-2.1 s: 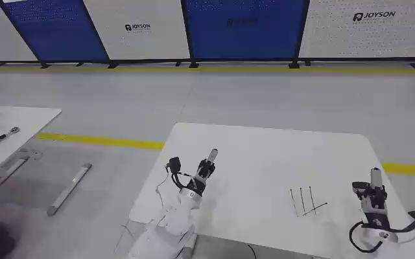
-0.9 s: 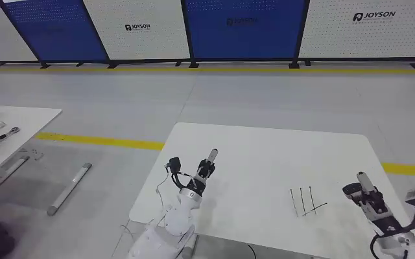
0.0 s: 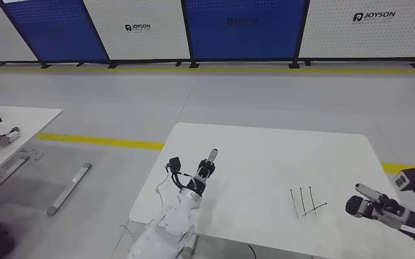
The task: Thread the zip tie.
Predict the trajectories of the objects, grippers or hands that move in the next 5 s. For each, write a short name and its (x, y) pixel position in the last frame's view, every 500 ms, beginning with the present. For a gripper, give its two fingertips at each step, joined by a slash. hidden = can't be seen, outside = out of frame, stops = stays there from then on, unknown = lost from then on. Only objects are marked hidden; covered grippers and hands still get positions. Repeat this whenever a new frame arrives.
robot's right gripper: (357, 186)/(345, 203) (342, 179)/(346, 202) (327, 191)/(333, 208) (329, 198)/(341, 214) (324, 198)/(336, 210) (321, 196)/(338, 211) (316, 196)/(334, 210) (314, 187)/(333, 204) (317, 193)/(334, 209) (316, 196)/(329, 208) (318, 199)/(325, 207)

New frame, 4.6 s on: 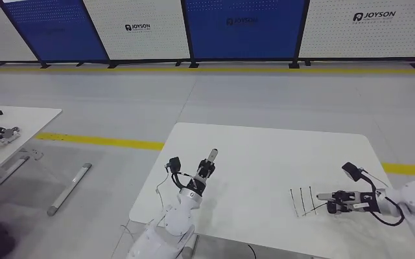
black zip tie: (315, 208) (315, 208) (316, 208) (316, 208) (309, 197) (303, 186) (295, 176) (281, 170) (267, 168) (262, 165) (254, 167)
robot's left gripper: (208, 163)/(216, 149) (208, 163)/(216, 149) (208, 163)/(216, 149) (208, 163)/(216, 149) (208, 163)/(216, 149) (208, 163)/(216, 149) (208, 163)/(216, 149) (223, 169)/(228, 157) (233, 176)/(241, 166) (242, 180)/(249, 166) (247, 179)/(251, 163)
robot's right gripper: (317, 196)/(328, 208) (318, 199)/(325, 207) (320, 201)/(324, 205) (323, 201)/(323, 201) (329, 193)/(329, 193) (320, 193)/(320, 193) (297, 172)/(297, 172) (299, 161)/(299, 161) (279, 166)/(279, 166) (265, 163)/(265, 163) (264, 163)/(264, 163)

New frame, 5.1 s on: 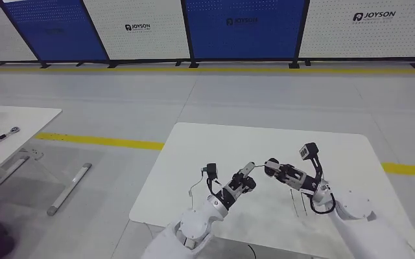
robot's left gripper: (250, 179)/(252, 162) (252, 174)/(251, 157) (254, 169)/(254, 155) (255, 161)/(255, 160) (254, 165)/(255, 157) (254, 165)/(254, 158) (254, 161)/(254, 161) (251, 167)/(251, 155) (249, 170)/(246, 156) (252, 166)/(252, 155) (254, 158)/(254, 158)

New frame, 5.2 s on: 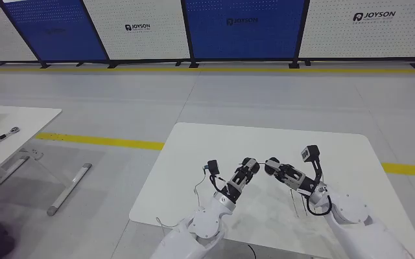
black zip tie: (253, 164) (253, 164) (253, 164) (252, 164) (246, 163) (234, 157) (233, 157) (226, 153) (226, 159) (230, 166) (222, 159)
robot's left gripper: (254, 158)/(254, 158) (254, 164)/(255, 157) (254, 160)/(254, 160) (254, 161)/(254, 161) (246, 159)/(246, 159) (235, 152)/(235, 152) (232, 156)/(232, 156) (228, 148)/(228, 147) (227, 154)/(227, 154) (231, 166)/(231, 166) (222, 151)/(222, 151)
robot's right gripper: (264, 162)/(264, 162) (264, 162)/(264, 162) (264, 162)/(264, 162) (266, 160)/(264, 166) (281, 159)/(271, 175) (295, 160)/(283, 175) (294, 171)/(287, 187) stops

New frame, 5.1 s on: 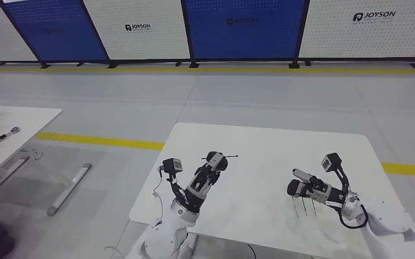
black zip tie: (220, 157) (235, 171) (239, 177) stops
robot's left gripper: (221, 152)/(221, 152) (237, 167)/(237, 167) (241, 174)/(241, 174) stops
robot's right gripper: (294, 171)/(287, 187) (294, 171)/(287, 187) (294, 171)/(287, 187) (292, 185)/(301, 194) (298, 200)/(312, 203) (300, 198)/(318, 199) (299, 197)/(326, 200) (294, 198)/(328, 199) (292, 196)/(329, 194) (288, 203)/(324, 195) (285, 204)/(319, 195)

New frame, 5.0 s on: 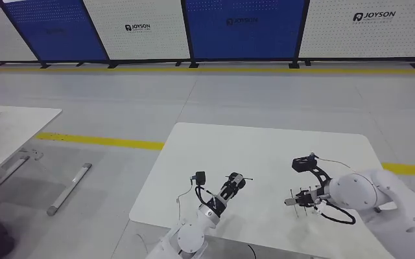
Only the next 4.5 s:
black zip tie: (303, 202) (303, 202) (303, 202) (303, 202) (303, 202) (303, 202) (303, 200) (304, 199) (306, 196) (309, 193)
robot's right gripper: (285, 204)/(319, 195) (291, 203)/(315, 200) (299, 202)/(311, 202) (298, 202)/(308, 202) (297, 203)/(306, 203) (298, 203)/(306, 204) (302, 203)/(302, 203) (300, 202)/(300, 202) (306, 193)/(306, 193) (306, 193)/(306, 193)

